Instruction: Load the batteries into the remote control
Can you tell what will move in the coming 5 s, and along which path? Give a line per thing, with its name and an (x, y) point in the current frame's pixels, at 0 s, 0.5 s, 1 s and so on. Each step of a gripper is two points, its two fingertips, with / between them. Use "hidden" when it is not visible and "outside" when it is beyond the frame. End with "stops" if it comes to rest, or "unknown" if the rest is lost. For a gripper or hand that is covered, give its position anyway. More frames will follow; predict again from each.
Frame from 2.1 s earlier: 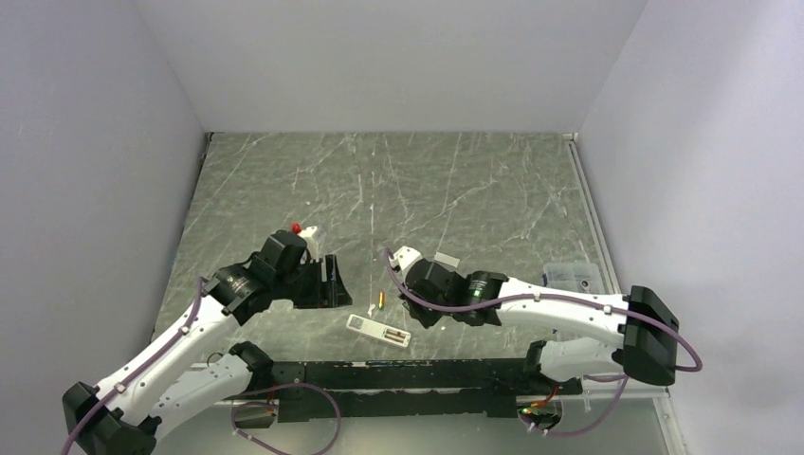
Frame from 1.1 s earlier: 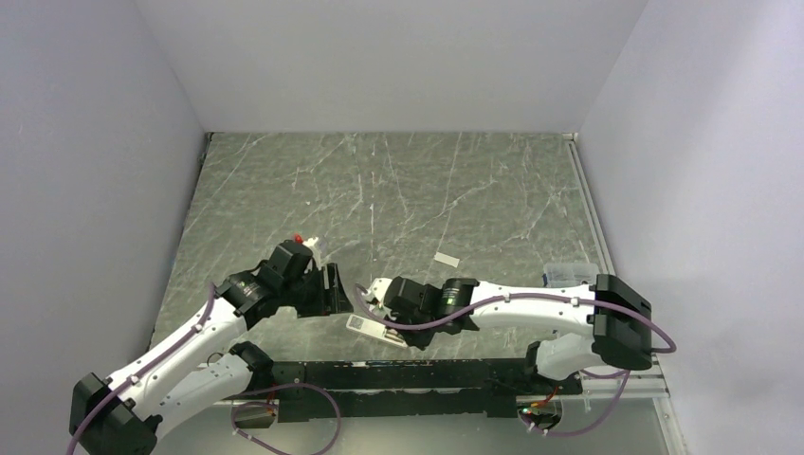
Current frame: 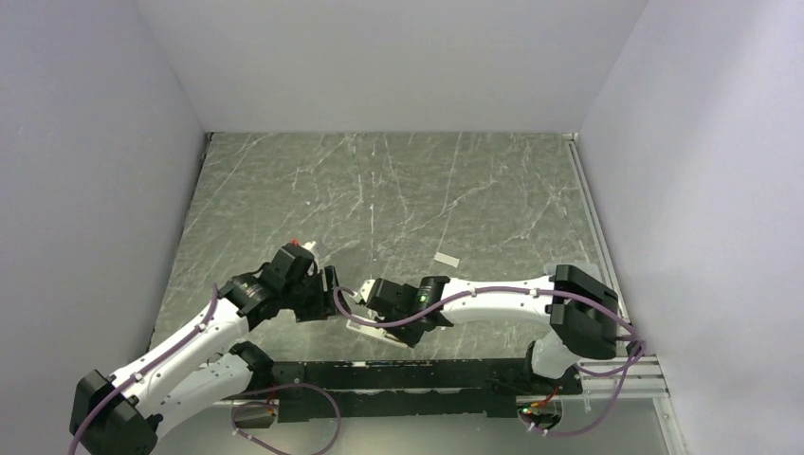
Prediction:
robot's left gripper: (328, 315)/(349, 311) (328, 315)/(349, 311) (328, 316)/(349, 311) (328, 316)/(349, 311) (328, 316)/(349, 311) (328, 316)/(350, 312) (333, 316)/(354, 312) (337, 322)/(356, 318) (341, 323)/(358, 319) stops
robot's right gripper: (406, 339)/(406, 338) (405, 338)/(406, 336) (404, 339)/(406, 335) (404, 340)/(406, 335) (403, 341)/(407, 334) (400, 334)/(406, 326) (408, 330)/(419, 321) (407, 334)/(415, 331) stops

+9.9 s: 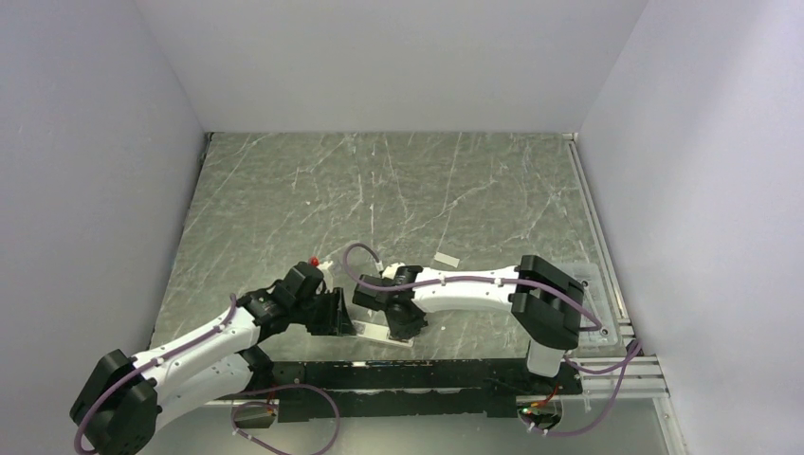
robot's left gripper: (344, 332)/(354, 331) (340, 331)/(352, 330) (335, 332)/(350, 330) (330, 330)/(346, 326) stops
robot's right gripper: (408, 335)/(408, 335) (403, 327)/(404, 326) (391, 316)/(402, 312) (383, 304)/(393, 297) (379, 294)/(388, 287) (373, 291)/(381, 286) (377, 291)/(383, 287) (386, 297)/(391, 293) (391, 299)/(400, 293) (383, 307)/(396, 296) (381, 315)/(393, 301)

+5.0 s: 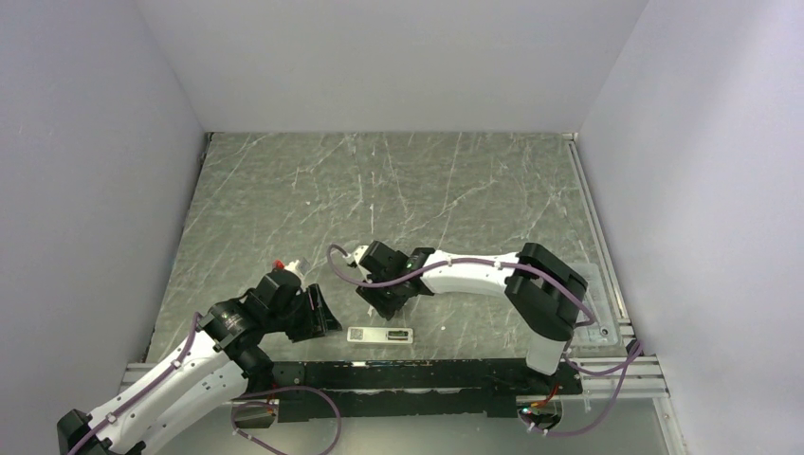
gold battery: hidden hidden hidden (392, 314) hidden hidden (396, 343) hidden (394, 338) hidden hidden
robot's left gripper: (325, 332)/(340, 326) (325, 332)/(340, 326) (325, 331)/(340, 326) (327, 333)/(342, 327) (336, 341)/(352, 333) stops
robot's right gripper: (381, 315)/(393, 301) (378, 315)/(389, 301) (380, 311)/(383, 307) (384, 304)/(386, 302) (388, 299)/(389, 297) (391, 324)/(393, 322) (385, 338)/(386, 336) (383, 335)/(384, 333) (384, 334)/(384, 331) (385, 337)/(385, 334) (386, 340)/(387, 335)

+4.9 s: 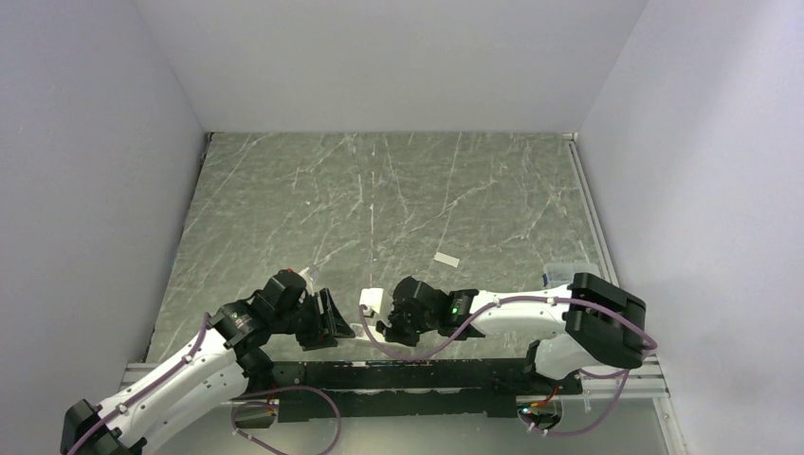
robot's left gripper: (337, 342)/(353, 334) (336, 343)/(353, 334) (340, 338)/(355, 332) (349, 326)/(363, 322) (359, 324)/(373, 321) (373, 332)/(386, 331) (382, 334)/(392, 333) stops
robot's right gripper: (386, 340)/(387, 335) (386, 340)/(388, 328) (394, 324)/(399, 314) (410, 326)/(418, 320) (422, 340)/(429, 340) (418, 340)/(424, 341) (415, 337)/(421, 338) stops

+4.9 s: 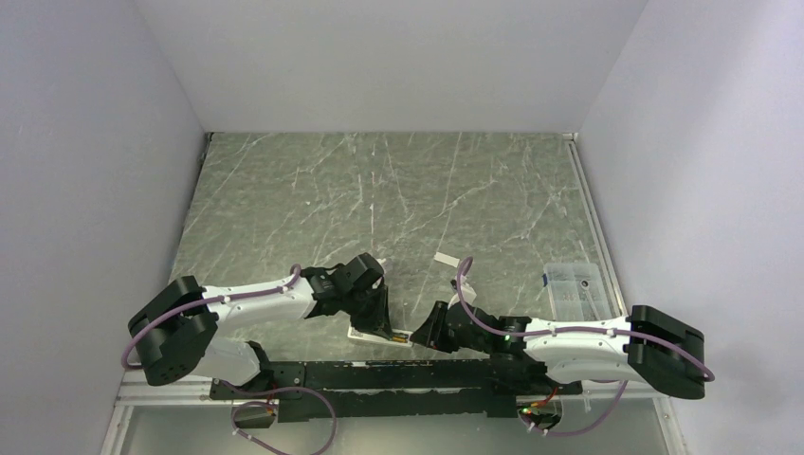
robot's left gripper: (388, 335)/(391, 335) (387, 335)/(390, 335) (386, 337)/(389, 337) (389, 337)/(390, 337) (390, 339)/(390, 339) (391, 339)/(391, 339) (391, 340)/(393, 341) (391, 339)/(396, 341) (403, 332)/(409, 334) (402, 333)/(404, 333) (401, 339)/(403, 340)

